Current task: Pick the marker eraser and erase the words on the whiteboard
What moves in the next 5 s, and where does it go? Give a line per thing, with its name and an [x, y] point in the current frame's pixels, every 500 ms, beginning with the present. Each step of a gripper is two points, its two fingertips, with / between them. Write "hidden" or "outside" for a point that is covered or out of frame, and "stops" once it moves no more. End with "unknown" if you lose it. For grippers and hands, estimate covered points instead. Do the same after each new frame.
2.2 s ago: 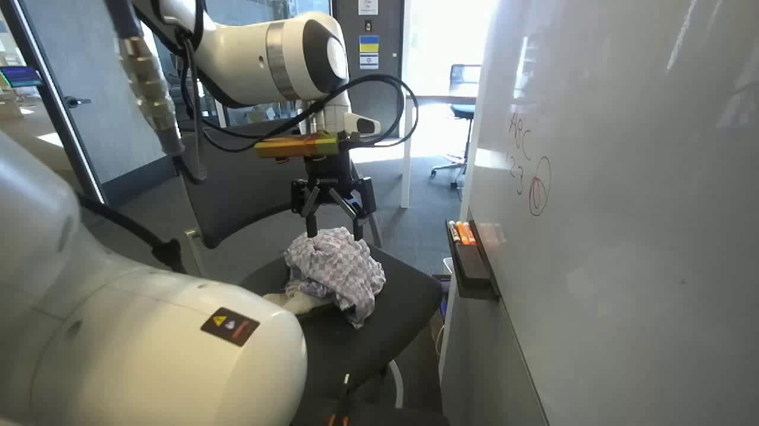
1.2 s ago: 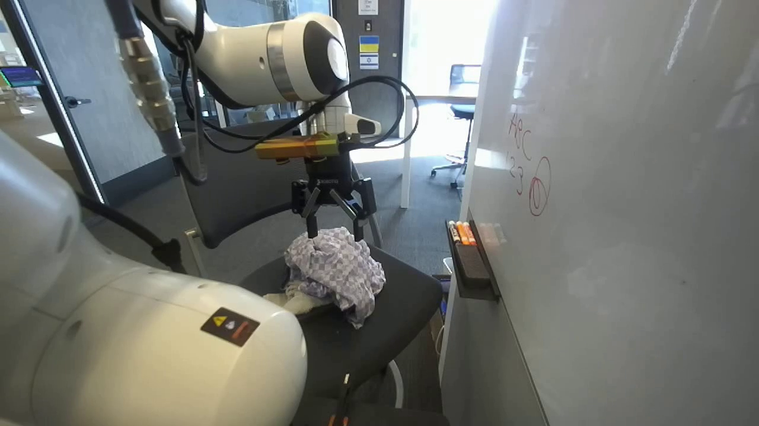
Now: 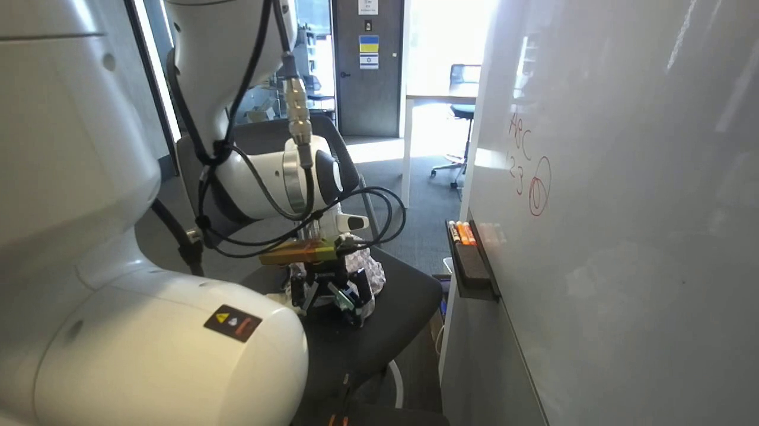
cream plush toy: [294, 302] hidden hidden hidden hidden hidden hidden [308, 290] [306, 285] stops
gripper: [358, 325]/[317, 326] [338, 349]/[299, 348] [316, 342]/[281, 342] [318, 316]/[287, 313] [306, 309]/[278, 303] [307, 308]/[276, 304] [309, 301]/[283, 300] [312, 301]/[304, 302] [303, 271]/[300, 271] [303, 261]/[296, 261] [325, 270]/[303, 269]

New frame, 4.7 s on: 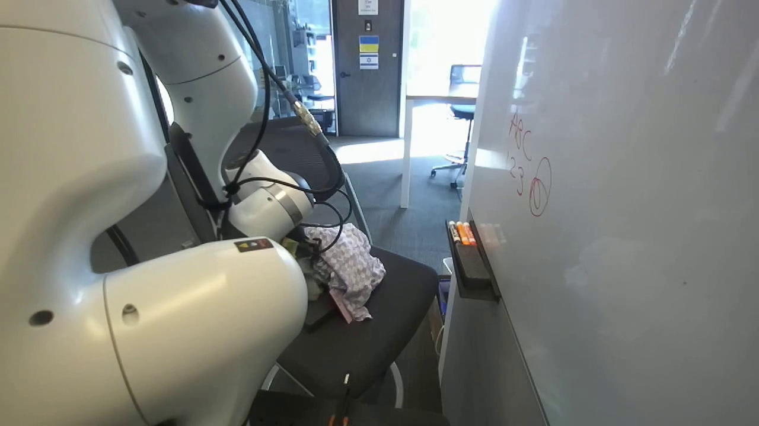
gripper: [313, 265]/[299, 265] [333, 272]/[308, 271] [348, 273]/[323, 273] [362, 316]/[333, 313] [339, 329]/[308, 325] [332, 313]/[301, 312] [333, 301]/[302, 301] [344, 310]/[316, 303] [338, 317]/[312, 305] [329, 323]/[303, 312] [327, 324]/[300, 313]

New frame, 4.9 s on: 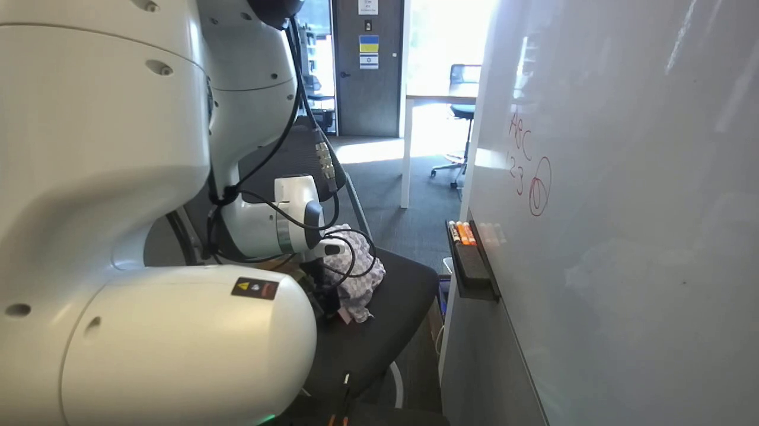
black whiteboard eraser: [323, 311] [323, 311] [323, 311] [329, 307] [348, 294] [361, 251] [372, 197] [395, 151] [417, 119] [445, 115] [472, 120]
gripper: [328, 324]/[302, 313] [321, 329]/[296, 317] [313, 326]/[297, 320] [332, 328]/[315, 325] [352, 315]/[334, 319] [362, 261]/[345, 271] [376, 207]/[362, 223] [406, 156]/[395, 174] [431, 131]/[420, 146] [462, 127]/[450, 139] [485, 142]/[472, 150]

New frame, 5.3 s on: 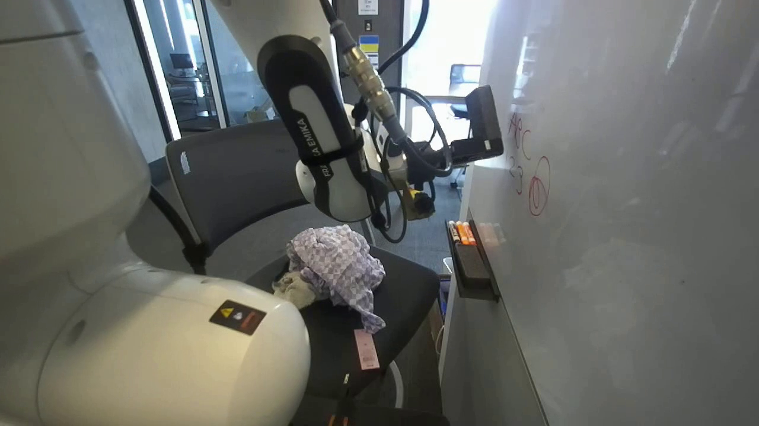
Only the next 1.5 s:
black whiteboard eraser: [484, 122] [503, 125] [506, 130] [509, 134]
gripper: [497, 144]/[484, 151] [513, 149]/[501, 155] [513, 154]/[501, 158] [513, 164]/[503, 164]

